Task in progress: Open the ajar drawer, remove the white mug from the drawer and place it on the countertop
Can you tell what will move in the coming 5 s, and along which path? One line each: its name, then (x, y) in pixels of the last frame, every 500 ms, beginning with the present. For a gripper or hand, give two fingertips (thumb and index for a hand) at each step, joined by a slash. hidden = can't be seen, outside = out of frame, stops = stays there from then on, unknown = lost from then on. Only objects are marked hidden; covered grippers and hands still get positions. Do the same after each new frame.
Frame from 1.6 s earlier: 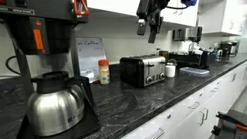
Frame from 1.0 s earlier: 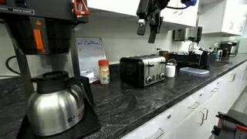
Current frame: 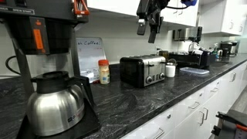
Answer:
white drawer with metal handle: (191, 106) (191, 106) (191, 106) (191, 106) (188, 105) (169, 98) (152, 93) (146, 92) stops

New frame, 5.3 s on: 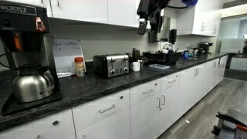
white drawer with metal handle: (146, 92) (146, 92) (146, 92) (147, 93) (151, 94) (154, 96) (151, 94) (150, 94) stops
human hand: outside outside outside (147, 96)/(151, 94) (154, 101)/(158, 99) (161, 105)/(165, 103) (154, 102)/(158, 99) (149, 99)/(153, 98) outside (127, 96)/(132, 95) (128, 97)/(133, 95)

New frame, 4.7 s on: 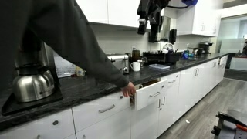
human hand: (127, 96)/(132, 95) (129, 97)/(134, 96) (131, 99)/(135, 96) (120, 110)/(124, 111) outside outside outside outside outside outside outside

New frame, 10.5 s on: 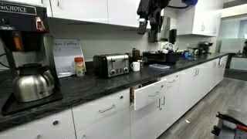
gripper: (150, 42)/(141, 35) (150, 42)/(141, 35) (150, 42)/(141, 35) (150, 42)/(141, 35) (150, 42)/(141, 35) (150, 42)/(141, 35) (150, 42)/(141, 35) (150, 42)/(141, 35) (156, 46)/(147, 41) (166, 51)/(158, 50) (171, 58)/(168, 57)

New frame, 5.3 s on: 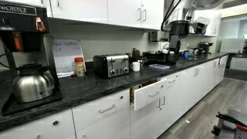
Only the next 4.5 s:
gripper: (173, 61)/(171, 60) (172, 61)/(170, 60) (168, 61)/(168, 63) (166, 70)/(171, 74) (163, 71)/(170, 78) (159, 72)/(164, 79) (159, 72)/(164, 79) (158, 72)/(162, 79) (154, 76)/(159, 83) (154, 77)/(160, 84)

